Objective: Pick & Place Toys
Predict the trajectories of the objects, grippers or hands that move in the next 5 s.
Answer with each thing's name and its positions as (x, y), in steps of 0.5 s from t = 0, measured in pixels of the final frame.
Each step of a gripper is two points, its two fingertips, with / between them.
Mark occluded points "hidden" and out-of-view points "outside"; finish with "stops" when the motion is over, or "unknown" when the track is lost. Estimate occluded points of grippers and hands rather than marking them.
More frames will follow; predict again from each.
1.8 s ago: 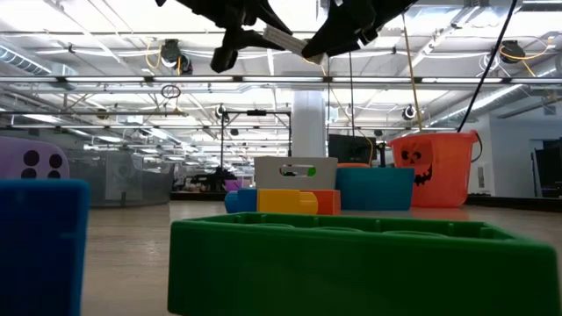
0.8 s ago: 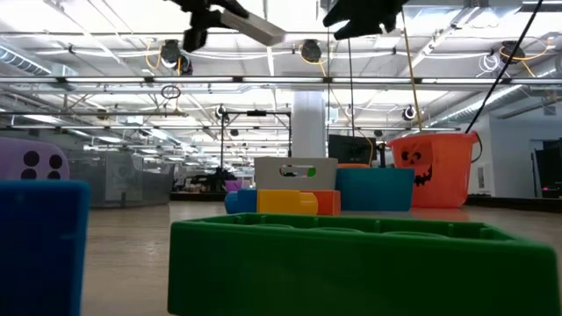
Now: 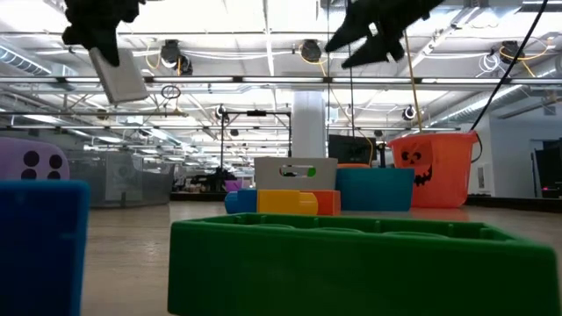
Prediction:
white flat block: (119, 75) (114, 129) (116, 163) (118, 176) (118, 179) (116, 181) stops
robot's left gripper: (114, 70)/(117, 66) (111, 126)/(115, 123) (115, 161)/(117, 159) (116, 164)/(118, 162) (114, 164)/(119, 162) (131, 138)/(136, 139) (147, 126)/(154, 123) (197, 47)/(200, 29) outside outside outside
robot's right gripper: (325, 51)/(341, 66) (329, 76)/(345, 97) stops

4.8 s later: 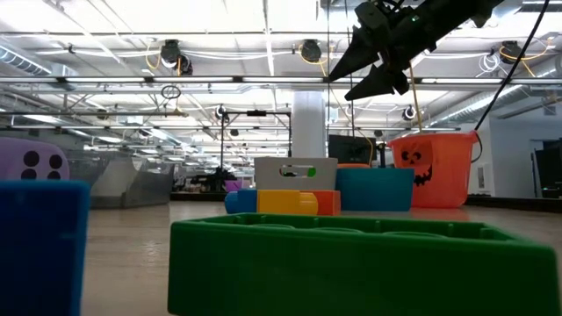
robot's right gripper: (330, 79)/(345, 98) (330, 79)/(345, 98) (330, 79)/(345, 98) (330, 79)/(345, 98) (330, 79)/(345, 98) (330, 79)/(345, 98) (329, 77)/(344, 97) (308, 11)/(312, 44) (314, 126)/(312, 136) (323, 185)/(322, 184) (324, 206)/(327, 201)

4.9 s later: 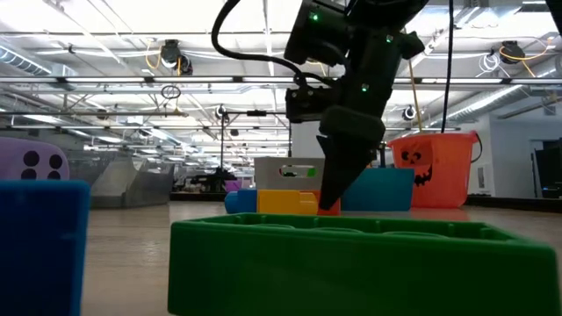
orange toy block: (313, 203) (313, 202) (314, 200) (318, 200) (321, 203) (321, 203) (322, 203) (322, 203) (327, 204) (342, 204) (342, 204)
robot's right gripper: (324, 206)/(328, 202) (324, 206)/(325, 201) (325, 205)/(325, 202) (325, 177)/(324, 177) (323, 160)/(319, 162) (324, 156)/(317, 167) (324, 174)/(311, 182) (321, 191)/(311, 197) (326, 191)/(314, 197) (343, 172)/(324, 183) (345, 184)/(325, 185)

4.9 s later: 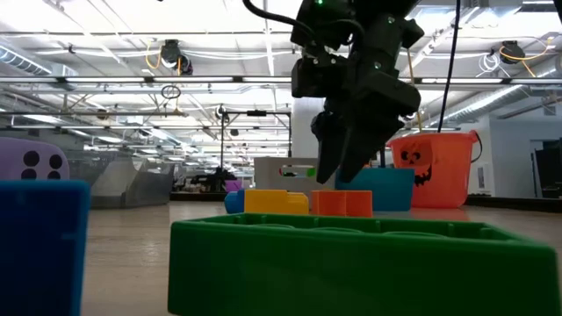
orange toy block: (342, 204) (341, 204) (340, 204) (340, 203) (340, 203) (338, 199) (323, 156) (303, 96) (299, 117) (288, 149) (284, 170)
robot's right gripper: (342, 179)/(323, 181) (362, 208)/(341, 204) (343, 204)/(326, 202) (341, 203)/(326, 202) (338, 203)/(328, 202) (336, 202)/(329, 202) (315, 161)/(313, 165) (298, 86)/(303, 96) (288, 107)/(293, 112) (281, 159)/(285, 162) (274, 156)/(281, 160)

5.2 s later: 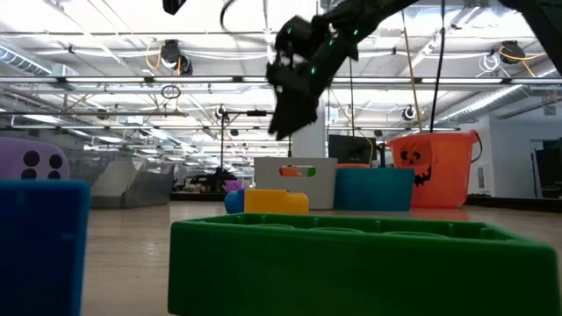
yellow toy block: (277, 203) (277, 203) (277, 203) (277, 203) (277, 203) (276, 202) (279, 158) (288, 51) (286, 27) (284, 22) (287, 20)
robot's left gripper: outside outside outside outside outside outside outside outside outside (261, 8)/outside (272, 35)/(278, 12)
robot's right gripper: (271, 137)/(279, 143) (268, 31)/(274, 57) (258, 39)/(264, 61) (282, 147)/(290, 158) (270, 172)/(279, 183) (268, 203)/(278, 208) (274, 192)/(277, 199) (283, 49)/(287, 62) (283, 26)/(287, 34) (281, 21)/(285, 29) (285, 22)/(290, 28)

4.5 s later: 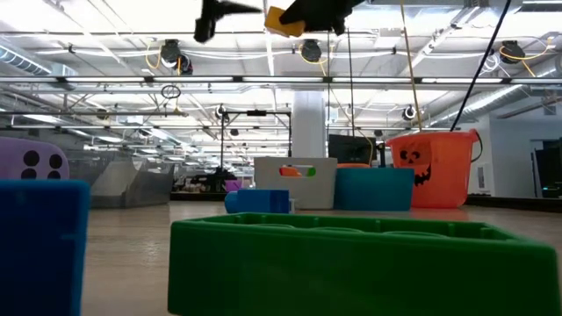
yellow toy block: (284, 22) (287, 20) (289, 18) (290, 18) (290, 20) (298, 69) (303, 149) (294, 164) stops
robot's left gripper: (261, 8)/outside (272, 35)/(278, 12) (280, 29)/(285, 5) (300, 30)/(303, 6) (300, 27)/(302, 9) (295, 23)/(296, 13) (284, 46)/(284, 43) (279, 18)/(278, 9) outside outside outside
robot's right gripper: (281, 21)/(285, 29) (285, 22)/(290, 28) (285, 14)/(289, 20) (287, 20)/(291, 24) (288, 23)/(292, 29) (303, 19)/(310, 26) (312, 43)/(319, 48) (308, 26)/(311, 36) outside outside outside

